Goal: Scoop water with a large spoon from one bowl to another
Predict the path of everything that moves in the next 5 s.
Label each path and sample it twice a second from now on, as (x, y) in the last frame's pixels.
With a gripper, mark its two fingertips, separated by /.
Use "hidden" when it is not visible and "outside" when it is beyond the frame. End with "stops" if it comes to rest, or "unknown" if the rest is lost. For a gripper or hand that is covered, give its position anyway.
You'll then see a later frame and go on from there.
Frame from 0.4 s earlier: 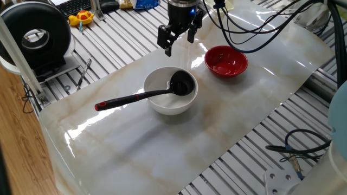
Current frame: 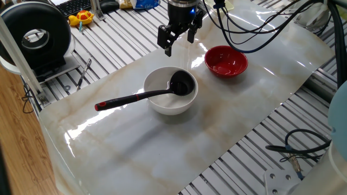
gripper: (168, 54)/(189, 43) (168, 54)/(189, 43) (168, 54)/(189, 43) (168, 54)/(189, 43) (168, 54)/(189, 43) (168, 54)/(189, 43) (168, 54)/(189, 43) (168, 54)/(189, 43) (168, 54)/(189, 43) (172, 51)/(179, 45) (164, 50)/(167, 42)

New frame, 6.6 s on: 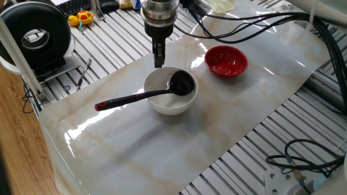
gripper: (157, 68)/(157, 55) (150, 75)/(148, 61) (144, 82)/(140, 68) (135, 89)/(131, 74) (132, 93)/(128, 78) (132, 99)/(127, 85) (132, 101)/(127, 88) (130, 107)/(125, 94) (127, 110)/(123, 97) (125, 109)/(121, 100) (122, 105)/(122, 104)

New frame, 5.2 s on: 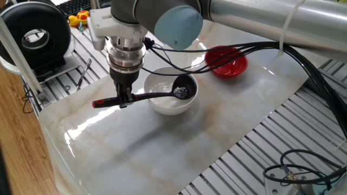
black ladle with red accents: (150, 95) (147, 91) (144, 87) (143, 82) (141, 81) (140, 79) (139, 79) stops
gripper: (121, 104)/(121, 103) (118, 100)/(118, 99) (115, 94)/(115, 94) (112, 89)/(112, 88) (110, 85)/(110, 85) (109, 84)/(109, 84) stops

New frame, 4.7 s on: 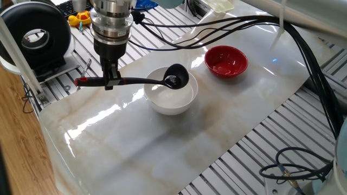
black ladle with red accents: (138, 80) (136, 80) (137, 80) (139, 79) (145, 76) (145, 75) (144, 75) (147, 74) (147, 73) (151, 71) (159, 70)
gripper: (107, 85)/(107, 85) (106, 85)/(106, 84) (106, 84)/(106, 84) (109, 83)/(109, 83) (115, 81)/(115, 81) (115, 80)/(115, 80) (114, 79)/(114, 79) (117, 78)/(117, 77) (116, 77)/(116, 76) (120, 75)/(120, 75) (130, 74)/(129, 73)

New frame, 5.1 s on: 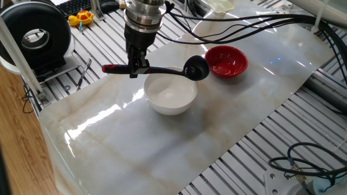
black ladle with red accents: (161, 70) (162, 70) (162, 69) (171, 66) (176, 65) (171, 66) (169, 67) (171, 66) (177, 66) (183, 65) (184, 65)
gripper: (131, 74)/(131, 73) (131, 73)/(131, 73) (133, 72)/(133, 71) (145, 69)/(145, 69) (146, 69)/(146, 68) (142, 68)/(142, 68) (140, 68)/(140, 67) (142, 67)/(142, 67) (151, 67)/(151, 66) (155, 67)/(155, 66) (155, 66)/(155, 66)

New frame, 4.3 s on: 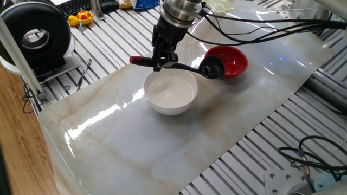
black ladle with red accents: (182, 66) (184, 65) (185, 65) (187, 64) (192, 64) (194, 63) (194, 63) (195, 63) stops
gripper: (154, 67)/(154, 66) (155, 66)/(155, 66) (156, 66)/(156, 66) (159, 65)/(159, 65) (166, 65)/(166, 65) (167, 65)/(167, 65) (166, 64)/(166, 64) (167, 64)/(167, 63) (171, 63)/(171, 63) stops

